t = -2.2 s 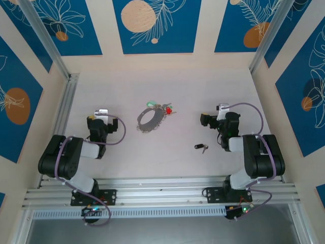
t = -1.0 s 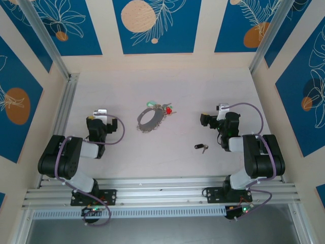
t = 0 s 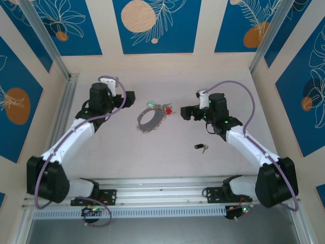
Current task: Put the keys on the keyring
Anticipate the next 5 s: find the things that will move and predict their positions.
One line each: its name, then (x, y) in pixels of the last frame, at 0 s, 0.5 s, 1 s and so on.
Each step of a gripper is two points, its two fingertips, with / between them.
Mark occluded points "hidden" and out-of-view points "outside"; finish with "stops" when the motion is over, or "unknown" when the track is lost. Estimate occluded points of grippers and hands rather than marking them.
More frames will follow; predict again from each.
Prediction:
large metal keyring with red and green tagged keys: (154, 116) (154, 116) (154, 116) (154, 117) (154, 121) (152, 133) (150, 144) stops
robot's left gripper: (115, 93)/(132, 93) (137, 107)/(152, 107) (137, 112)/(146, 114) (139, 118)/(147, 121) (136, 122)/(147, 125) (135, 140)/(146, 143) (135, 151)/(146, 154) (146, 134)/(148, 134) (147, 134)/(150, 134) (143, 133)/(147, 133) (156, 129)/(160, 131)
robot's right gripper: (183, 109)/(199, 105) (168, 115)/(177, 112) (167, 117)/(175, 114) (169, 116)/(176, 113) (171, 115)/(179, 111) (172, 122)/(180, 119) (168, 128)/(174, 124) (161, 130)/(165, 128) (156, 132)/(160, 130) (157, 137)/(160, 136) (175, 126)/(182, 125)

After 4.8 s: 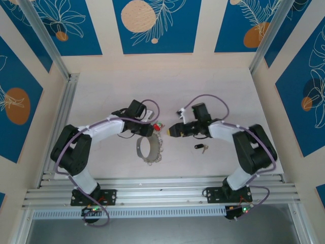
large metal keyring with red and green tagged keys: (150, 144) (150, 144) (150, 144) (150, 145) (150, 144) (154, 129) (151, 146) (157, 157) (154, 156) (152, 154) (155, 158)
robot's left gripper: (149, 132)/(152, 133) (159, 130)/(162, 133) (158, 132)/(160, 134) (158, 134)/(159, 134) (156, 133)/(156, 133) (148, 130)/(148, 130) (148, 138)/(148, 138) (150, 142)/(150, 142) (152, 141)/(152, 141) stops
robot's right gripper: (167, 133)/(172, 133) (178, 126)/(185, 126) (180, 124)/(187, 124) (181, 123)/(189, 123) (182, 125)/(188, 124) (178, 137)/(181, 130) (169, 146)/(169, 138) (162, 144)/(161, 139) (159, 150)/(157, 145) (154, 151)/(153, 147) (158, 148)/(157, 142)

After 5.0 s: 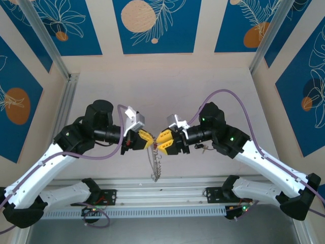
large metal keyring with red and green tagged keys: (155, 158) (154, 158) (156, 151) (159, 152) (159, 157) (157, 154) (160, 154) (159, 152) (157, 148) (158, 148) (160, 148)
robot's left gripper: (153, 142)/(153, 142) (153, 143)/(153, 143) (153, 141)/(153, 141) (155, 142)/(155, 142) (156, 142)/(156, 142) (156, 142)/(156, 143) (149, 141)/(149, 151) (153, 138)/(154, 145) (157, 135)/(157, 140) (159, 134)/(159, 138) (160, 134)/(160, 138)
robot's right gripper: (158, 148)/(157, 142) (157, 146)/(156, 141) (158, 144)/(157, 138) (158, 141)/(158, 135) (158, 144)/(157, 140) (157, 142)/(157, 142) (161, 143)/(161, 143) (160, 140)/(160, 140) (160, 136)/(160, 136) (164, 136)/(164, 136) (164, 133)/(164, 132)

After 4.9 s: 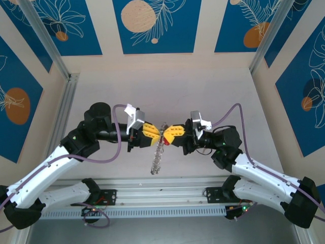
large metal keyring with red and green tagged keys: (159, 148) (163, 146) (164, 146) (157, 149) (154, 151) (150, 153) (151, 154) (153, 153) (153, 152) (150, 151) (147, 151)
key with black tag: (202, 148) (202, 148) (202, 148) (202, 148) (202, 148) (202, 148) (202, 148) (200, 149) (194, 151) (185, 152) (180, 154)
robot's left gripper: (159, 134)/(160, 138) (160, 134)/(160, 136) (160, 134)/(160, 135) (155, 136)/(155, 136) (149, 137)/(149, 137) (148, 143)/(148, 143) (148, 144)/(148, 144) (148, 143)/(148, 143) (148, 143)/(148, 143) (146, 141)/(146, 141) (142, 141)/(142, 142)
robot's right gripper: (164, 133)/(164, 133) (164, 133)/(164, 133) (164, 132)/(164, 132) (171, 142)/(175, 123) (187, 139)/(203, 138) (197, 140)/(211, 146) (194, 134)/(208, 138) (192, 139)/(205, 144) (181, 146)/(194, 150) (172, 145)/(185, 148) (181, 151)/(191, 151)

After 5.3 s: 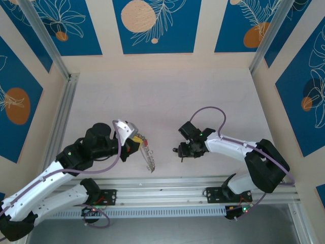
large metal keyring with red and green tagged keys: (146, 152) (146, 152) (146, 150) (146, 150) (145, 149) (147, 150) (150, 150) (151, 153) (153, 156) stops
key with black tag: (180, 154) (180, 154) (179, 154) (179, 154) (172, 153) (166, 154) (160, 156) (155, 152) (152, 150) stops
robot's left gripper: (142, 142)/(142, 142) (143, 142)/(143, 142) (143, 142)/(143, 142) (143, 142)/(143, 142) (142, 142)/(142, 142) (138, 140)/(138, 141) (146, 144)/(146, 144) (150, 147)/(150, 147) stops
robot's right gripper: (182, 154)/(190, 154) (182, 154)/(186, 153) (182, 152)/(184, 152) (182, 152)/(183, 152) (174, 149)/(175, 149) (168, 164)/(168, 164) (160, 152)/(160, 152) (152, 147)/(152, 147) stops

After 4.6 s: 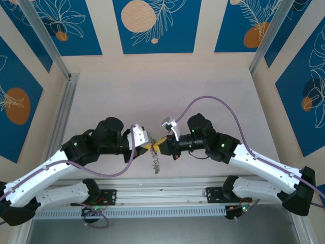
key with black tag: (153, 149) (153, 149) (152, 147) (152, 148) (152, 148) (153, 145) (155, 142) (157, 145) (152, 150) (151, 149) (150, 147)

